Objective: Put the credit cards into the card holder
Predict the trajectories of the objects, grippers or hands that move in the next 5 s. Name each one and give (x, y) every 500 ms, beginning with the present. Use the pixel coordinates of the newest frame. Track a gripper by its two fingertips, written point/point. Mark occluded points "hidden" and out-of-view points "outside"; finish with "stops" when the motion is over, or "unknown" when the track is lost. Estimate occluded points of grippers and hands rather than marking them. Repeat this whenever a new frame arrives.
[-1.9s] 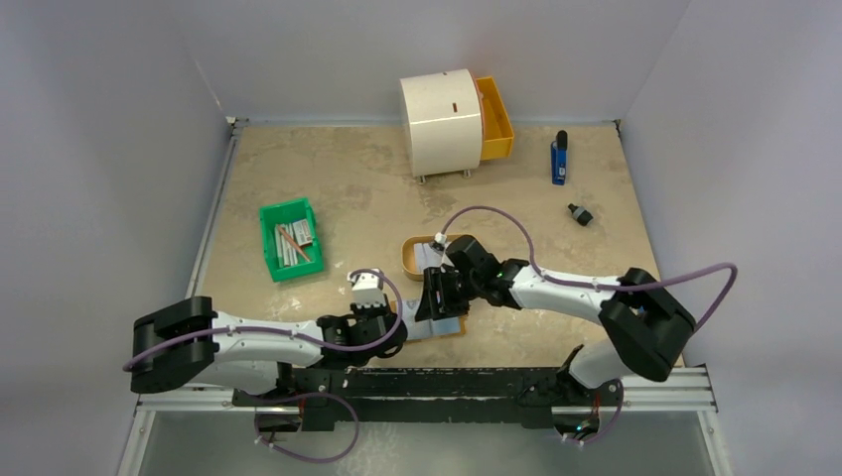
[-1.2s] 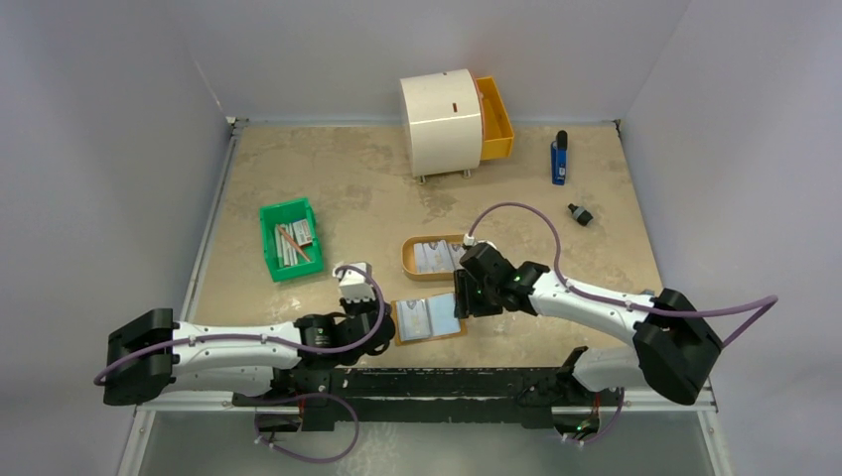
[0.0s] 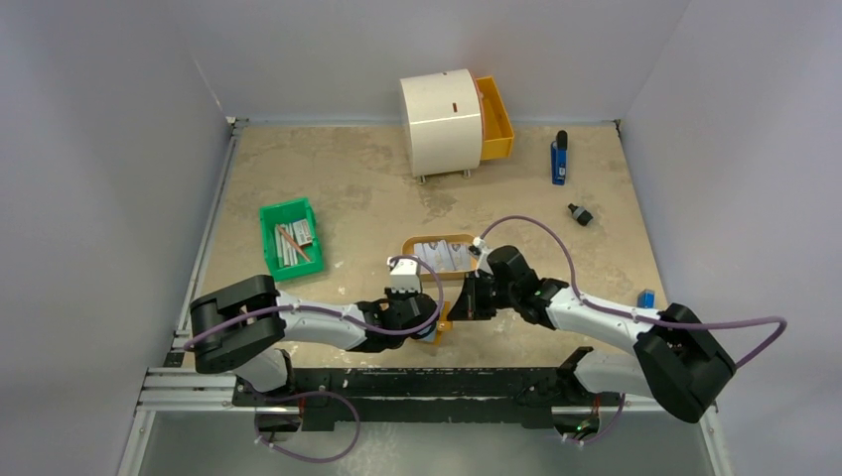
robot's left gripper: (419, 303)/(422, 303) (402, 289)/(409, 289) (358, 307)/(363, 306) (369, 307)/(373, 306) (371, 307)/(375, 306) (380, 307)/(383, 306) (389, 306)/(392, 305) (390, 306)/(393, 305) (374, 302)/(378, 301) (389, 305)/(398, 303) (389, 312)/(394, 312)
robot's right gripper: (448, 317)/(448, 317) (441, 312)/(441, 312) (422, 297)/(422, 297) (409, 301)/(412, 300) (434, 319)/(460, 320) (421, 314)/(442, 316) (405, 312)/(422, 310) (399, 318)/(416, 314) (397, 316)/(411, 313) stops

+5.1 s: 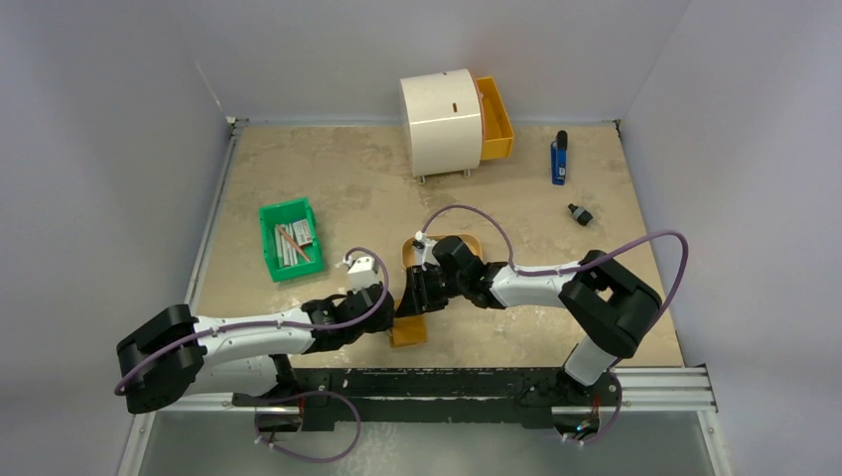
orange card holder: (408, 323) (408, 322) (408, 317) (409, 315) (409, 314) (409, 312) (410, 300) (412, 267) (438, 190) (463, 156) (448, 169)
robot's left gripper: (391, 313)/(394, 312) (388, 312)/(390, 311) (388, 311)/(390, 310) (389, 310)/(391, 310) (389, 311)/(390, 310) (389, 311)/(391, 309) (388, 310)/(390, 309) (369, 289)/(380, 283) (337, 211)/(359, 200) (386, 174)/(412, 168) (399, 168)/(428, 161)
robot's right gripper: (398, 314)/(408, 312) (405, 318)/(421, 315) (417, 323)/(435, 324) (407, 320)/(422, 324) (407, 322)/(415, 325) (406, 321)/(413, 324) (401, 320)/(404, 321) (406, 297)/(409, 297) (459, 183)/(464, 179) (474, 153)/(478, 150) (453, 163)/(456, 161)

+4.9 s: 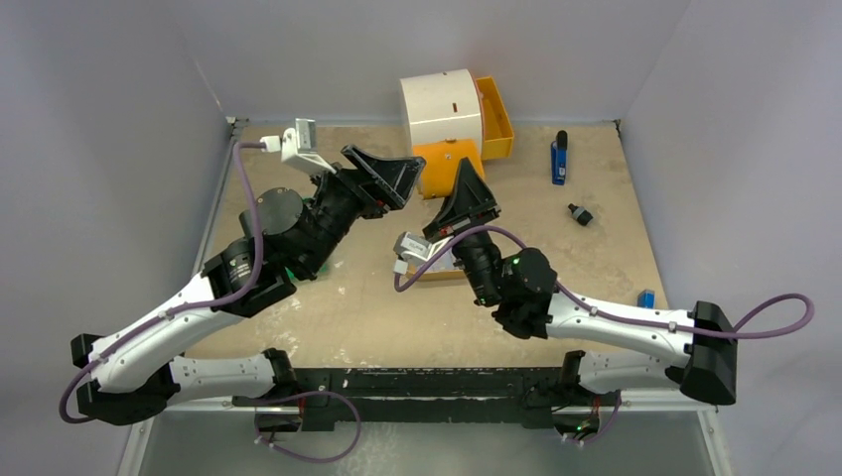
orange card holder: (449, 168) (443, 171) (438, 174) (433, 176) (425, 214) (417, 253) (412, 268) (413, 264) (413, 254) (412, 240) (414, 193)
robot's left gripper: (395, 166)/(423, 159) (422, 177)/(439, 171) (429, 176)/(439, 171) (424, 176)/(430, 174) (362, 208)/(369, 212) (390, 259)/(393, 268) (398, 263)/(400, 273) (402, 261)/(404, 271) (401, 255)/(403, 265) (368, 214)/(384, 242) (396, 196)/(409, 212)
robot's right gripper: (456, 162)/(459, 159) (453, 165)/(456, 162) (452, 167)/(455, 164) (434, 191)/(454, 167) (447, 221)/(476, 175) (433, 272)/(424, 225) (436, 282)/(422, 238) (431, 272)/(421, 246) (423, 267)/(421, 263) (431, 249)/(430, 244) (430, 207)/(430, 203)

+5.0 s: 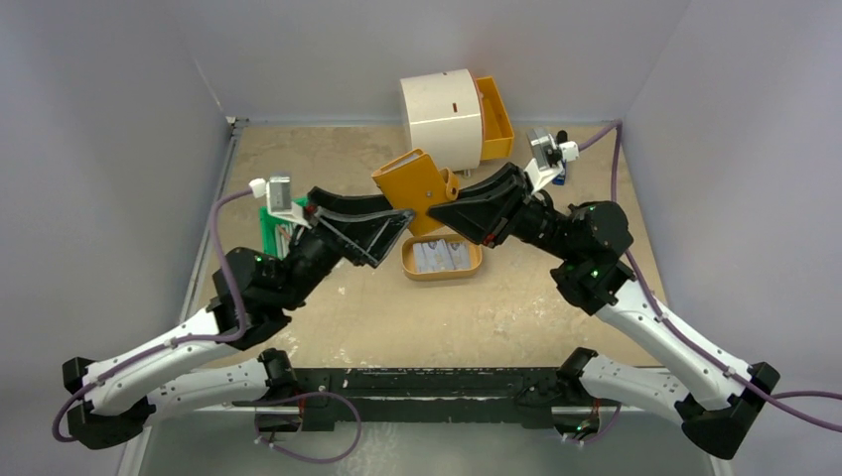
orange card holder: (414, 191) (413, 189) (413, 191) (413, 198) (412, 205) (412, 213) (424, 221) (424, 222) stops
robot's left gripper: (399, 195)/(412, 210) (406, 187)/(414, 198) (414, 191)/(419, 197) (417, 194)/(419, 196) (377, 200)/(382, 200) (412, 215)/(416, 214) (424, 221)/(427, 222) stops
robot's right gripper: (429, 206)/(429, 201) (426, 202)/(425, 199) (425, 204)/(425, 201) (426, 208)/(424, 204) (482, 206)/(506, 191) (472, 233)/(503, 222) (448, 228)/(465, 219) (446, 228)/(456, 223) (448, 223)/(452, 222) (457, 223)/(457, 223) (451, 229)/(451, 229)

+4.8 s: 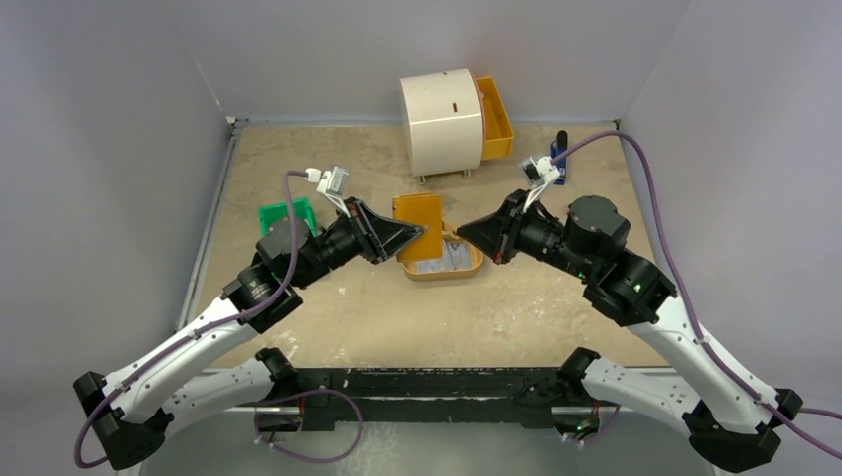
orange card holder: (418, 226) (418, 224) (410, 220) (400, 215) (389, 210) stops
robot's left gripper: (416, 225)/(420, 226) (418, 222)/(422, 224) (410, 220)/(414, 222) (389, 209)/(394, 209) (386, 209)/(391, 209) (384, 209)/(389, 210) (384, 210)/(389, 210) (383, 211)/(387, 211) (388, 208)/(393, 209) stops
robot's right gripper: (459, 227)/(459, 227) (444, 226)/(444, 226) (440, 223)/(442, 222) (436, 219)/(450, 212) (419, 206)/(432, 201) (416, 206)/(423, 203) (414, 206)/(417, 205) (416, 209)/(416, 209) (417, 210)/(417, 210) (412, 214)/(412, 214) (409, 212)/(409, 212)

